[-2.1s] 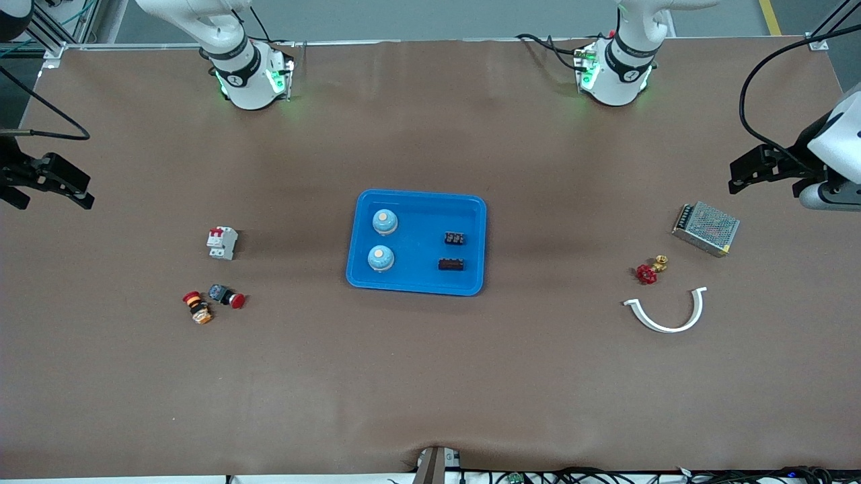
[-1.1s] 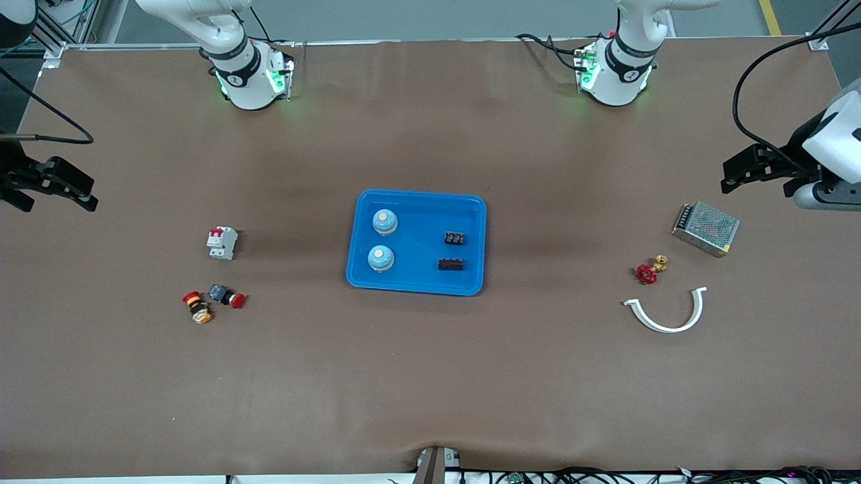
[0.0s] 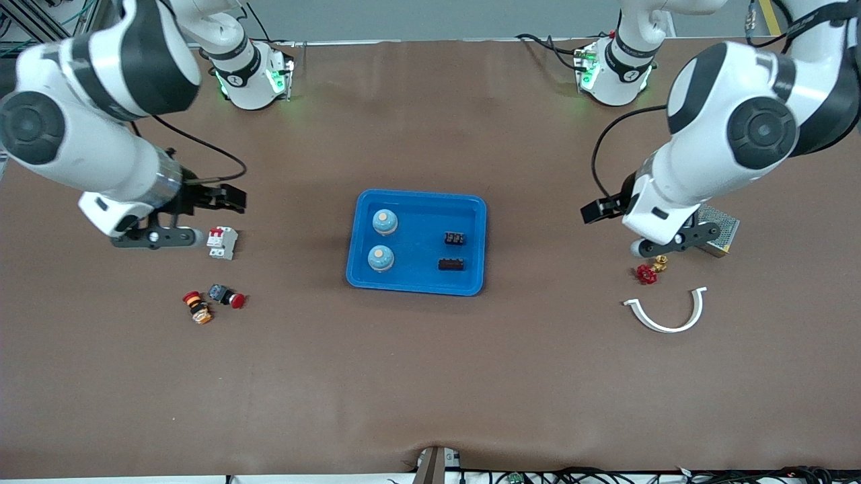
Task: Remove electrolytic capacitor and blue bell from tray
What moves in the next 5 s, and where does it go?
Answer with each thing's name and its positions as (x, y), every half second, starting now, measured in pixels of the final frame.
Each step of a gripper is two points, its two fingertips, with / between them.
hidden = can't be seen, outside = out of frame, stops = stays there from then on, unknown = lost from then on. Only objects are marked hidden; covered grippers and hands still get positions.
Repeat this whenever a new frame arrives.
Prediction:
robot's left gripper: (591, 218)/(635, 206) (569, 243)/(600, 215) (541, 257)/(559, 222) (505, 256)/(514, 219) (486, 268)/(489, 232) (474, 282)/(474, 247) (462, 283)/(463, 248) (456, 282)/(457, 248) (451, 280)/(454, 247) (452, 280)/(453, 248) (451, 271)/(451, 260)
robot's right gripper: (195, 210)/(242, 208) (283, 218)/(327, 222) (333, 217)/(373, 222) (349, 228)/(386, 232) (355, 241)/(391, 245) (361, 253)/(396, 258) (361, 257)/(395, 261) (362, 257)/(396, 262) (363, 257)/(396, 262) (365, 257)/(396, 261) (370, 259)/(393, 262)

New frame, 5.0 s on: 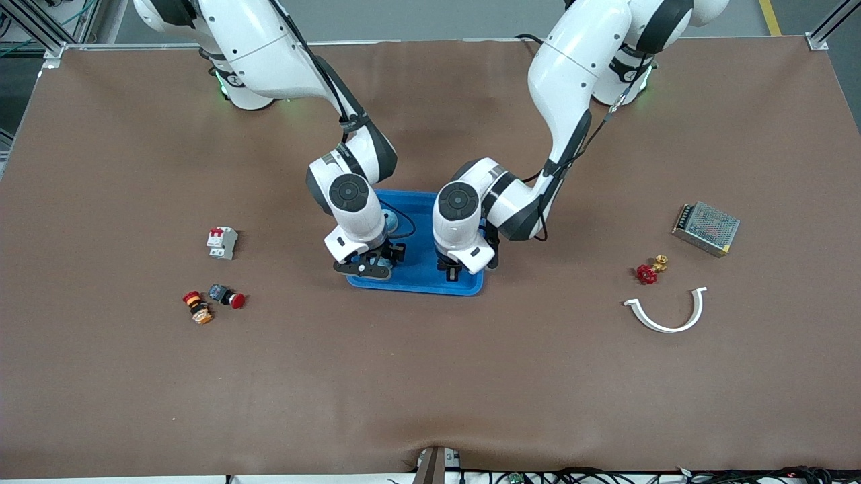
light blue bell: (381, 258) (318, 254) (254, 250) (192, 246) (177, 241) (166, 238) (177, 245) stops
robot's left gripper: (451, 271)/(451, 260) (449, 262)/(451, 251) (460, 237)/(466, 227) (493, 226)/(503, 218) (530, 223)/(542, 219) (553, 223)/(565, 222) (554, 222)/(566, 222) (550, 219)/(561, 220) (545, 225)/(556, 227) stops
robot's right gripper: (370, 259)/(394, 262) (361, 252)/(386, 254) (274, 247)/(303, 241) (178, 250)/(206, 237) (154, 247)/(178, 233) (150, 245)/(172, 231) (165, 252)/(186, 238) (167, 254)/(188, 240) (169, 255)/(190, 241) (163, 258)/(192, 238) (157, 252)/(190, 233)

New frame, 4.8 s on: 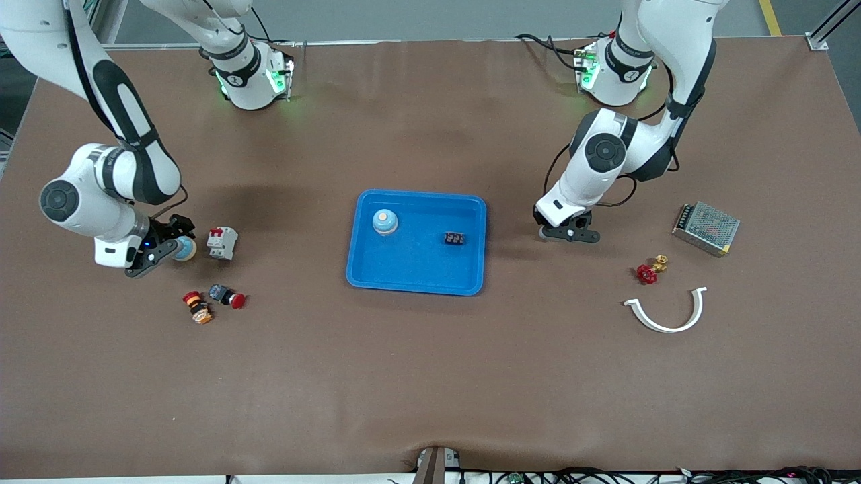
robot's left gripper: (546, 229)/(557, 230) (551, 231)/(562, 232) (555, 233)/(566, 234) (555, 236)/(566, 237) (547, 235)/(575, 237) (546, 237)/(580, 234) (532, 247)/(560, 227) (512, 257)/(529, 229) (498, 263)/(509, 232) (485, 264)/(494, 232) (475, 258)/(482, 226)
robot's right gripper: (160, 256)/(190, 236) (162, 245)/(199, 228) (214, 227)/(253, 220) (291, 209)/(330, 211) (346, 210)/(381, 216) (366, 217)/(400, 225) stops

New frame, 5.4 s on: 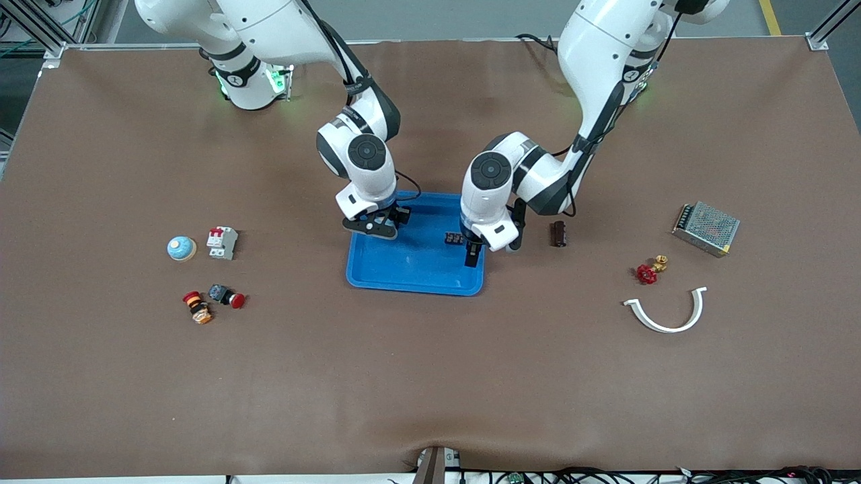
light blue bell: (385, 219) (357, 225) (329, 230) (306, 237) (287, 243) (268, 250) (262, 255) stops
robot's left gripper: (470, 260)/(475, 229) (463, 258)/(468, 227) (459, 255)/(464, 223) (454, 252)/(458, 221) (452, 250)/(457, 219) (453, 242)/(454, 231) (453, 246)/(455, 235) (453, 243)/(458, 232) (457, 234)/(468, 227) (483, 241)/(497, 238) (517, 249)/(530, 249)
robot's right gripper: (374, 219)/(397, 224) (375, 221)/(397, 225) (333, 224)/(358, 224) (279, 237)/(305, 230) (241, 249)/(266, 239) (245, 252)/(269, 242) (248, 261)/(271, 250) (250, 262)/(272, 252) (251, 263)/(273, 252) (237, 259)/(271, 244) (161, 203)/(206, 189)

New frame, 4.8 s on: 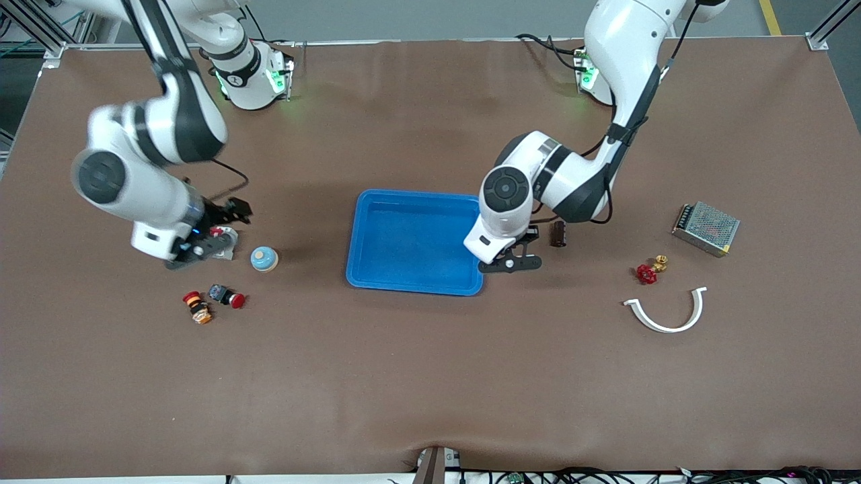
robot's left gripper: (498, 245)/(512, 244) (538, 260)/(552, 261) (554, 272)/(567, 273) (550, 277)/(563, 278) (554, 282)/(567, 284) (554, 286)/(567, 287) (553, 287)/(566, 289) (551, 288)/(565, 290) (542, 286)/(575, 288) (543, 288)/(579, 290) (559, 300)/(597, 299)
robot's right gripper: (209, 238)/(247, 221) (96, 169)/(150, 160) (34, 160)/(93, 158) (15, 161)/(76, 160) (3, 161)/(64, 161) (21, 170)/(79, 170) (11, 167)/(70, 168) (11, 167)/(70, 168) (14, 166)/(72, 167) (25, 172)/(81, 172) (36, 178)/(90, 179)

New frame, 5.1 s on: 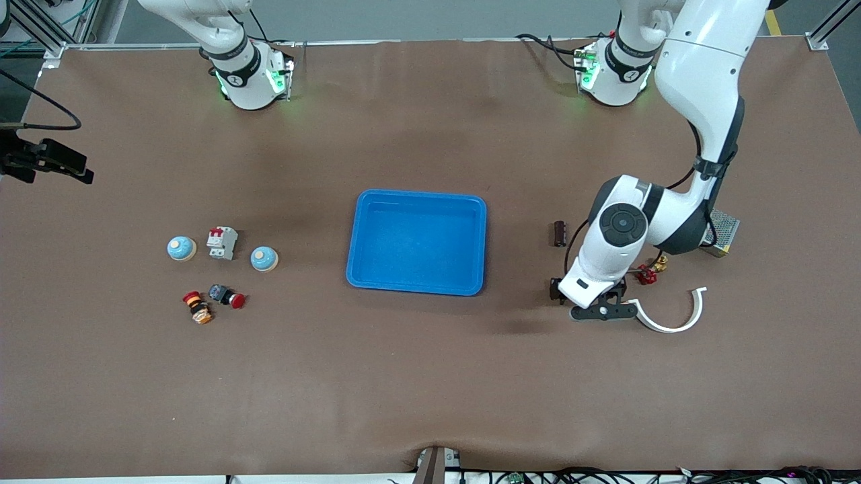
robot's left gripper: (563, 302)/(601, 300) (591, 306)/(631, 302) (629, 304)/(671, 300) (652, 297)/(696, 295) (672, 279)/(718, 276) (718, 225)/(769, 221) (730, 199)/(785, 196) (733, 194)/(790, 192) (731, 195)/(787, 192) (725, 198)/(781, 195) (717, 197)/(774, 196)

